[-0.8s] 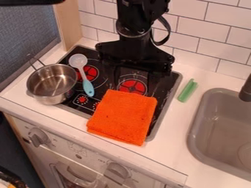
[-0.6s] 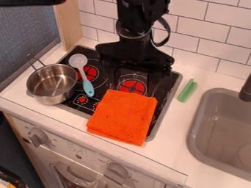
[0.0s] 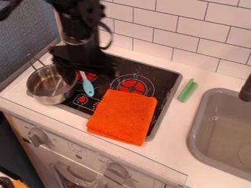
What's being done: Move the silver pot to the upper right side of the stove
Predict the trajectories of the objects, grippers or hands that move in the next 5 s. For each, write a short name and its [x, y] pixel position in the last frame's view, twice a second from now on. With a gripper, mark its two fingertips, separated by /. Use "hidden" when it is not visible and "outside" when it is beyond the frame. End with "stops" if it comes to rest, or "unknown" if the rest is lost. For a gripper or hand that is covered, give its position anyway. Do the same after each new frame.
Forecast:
silver pot: [52, 83] [52, 83] [52, 83] [49, 83] [45, 85] [45, 83] [67, 57] [127, 55] [153, 72] [154, 74] [155, 74]
black robot gripper: [69, 84]/[102, 91] [60, 80]/[89, 89] [51, 91]/[77, 97] [56, 91]/[72, 98] [59, 94]/[67, 100] [64, 92]/[70, 97] [87, 64]/[92, 69] [146, 65]/[151, 70] [169, 83]/[173, 88] [162, 84]/[178, 96] [153, 83]/[176, 95]

